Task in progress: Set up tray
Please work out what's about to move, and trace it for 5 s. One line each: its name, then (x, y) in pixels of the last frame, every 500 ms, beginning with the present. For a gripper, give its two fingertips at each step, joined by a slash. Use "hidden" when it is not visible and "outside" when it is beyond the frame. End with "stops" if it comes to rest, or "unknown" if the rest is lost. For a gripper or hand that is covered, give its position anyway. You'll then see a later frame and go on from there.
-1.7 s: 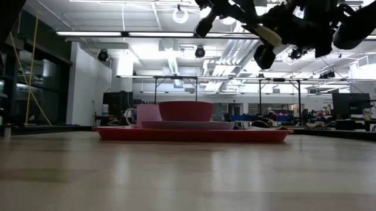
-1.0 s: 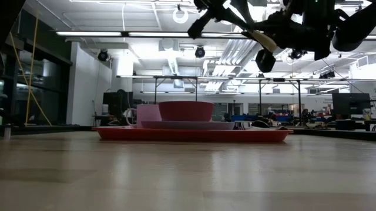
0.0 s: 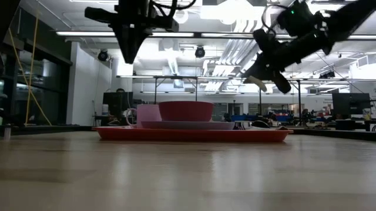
knife with cream handle: (253, 80) (255, 93) (257, 107) (258, 117) (257, 122) (256, 125) stops
robot's left gripper: (128, 65)/(133, 65) (105, 70)/(109, 70) (81, 77)/(85, 76) (79, 91)/(83, 90) stops
robot's right gripper: (242, 77)/(243, 79) (246, 79)/(247, 80) (246, 105)/(248, 106) (250, 119)/(252, 120) (254, 121)/(256, 122) (255, 122)/(258, 123) (254, 122)/(258, 124) (250, 118)/(253, 120) (243, 114)/(245, 116) (238, 121)/(240, 122) (238, 123)/(241, 124)

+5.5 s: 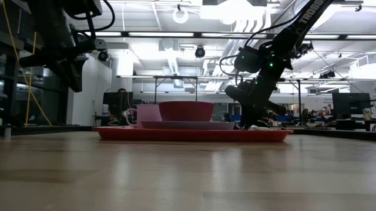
robot's left gripper: (77, 92)/(81, 92) (77, 92)/(81, 91) (78, 92)/(82, 91) (86, 90)/(89, 89) stops
robot's right gripper: (242, 125)/(244, 126) (246, 125)/(248, 126) (243, 115)/(245, 116) (244, 84)/(246, 85) (247, 97)/(249, 98) (242, 116)/(244, 117) (243, 129)/(245, 130) (245, 130)/(247, 131) (248, 131)/(250, 132) (250, 132)/(252, 133) (252, 133)/(254, 134)

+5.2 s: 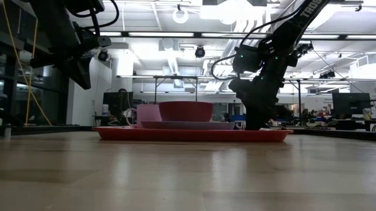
robot's left gripper: (86, 90)/(90, 89) (86, 90)/(90, 89) (86, 90)/(89, 89) (86, 90)/(90, 89) (87, 89)/(90, 88) (87, 89)/(90, 88) (87, 89)/(90, 88) (87, 89)/(91, 88) (91, 75)/(94, 73) (87, 63)/(90, 61) (87, 65)/(89, 62)
robot's right gripper: (252, 133)/(255, 134) (248, 121)/(251, 123) (250, 121)/(253, 122) (251, 121)/(254, 122) (249, 125)/(252, 126) (248, 129)/(250, 129) (246, 129)/(249, 130) (245, 120)/(248, 122) (257, 87)/(259, 88) (272, 53)/(272, 53) (289, 35)/(289, 35)

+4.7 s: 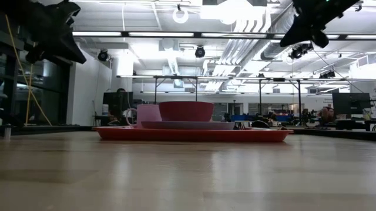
robot's left gripper: (85, 64)/(87, 62) (93, 63)/(95, 60) (102, 69)/(103, 66) (101, 75)/(102, 72) (100, 78)/(100, 75) (105, 59)/(104, 56) (103, 64)/(102, 61) (101, 68)/(100, 65) stops
robot's right gripper: (279, 45)/(279, 45) (295, 28)/(295, 28) (307, 15)/(307, 15) (297, 40)/(297, 40) (285, 66)/(285, 66) (284, 65)/(284, 65) (284, 75)/(284, 75) stops

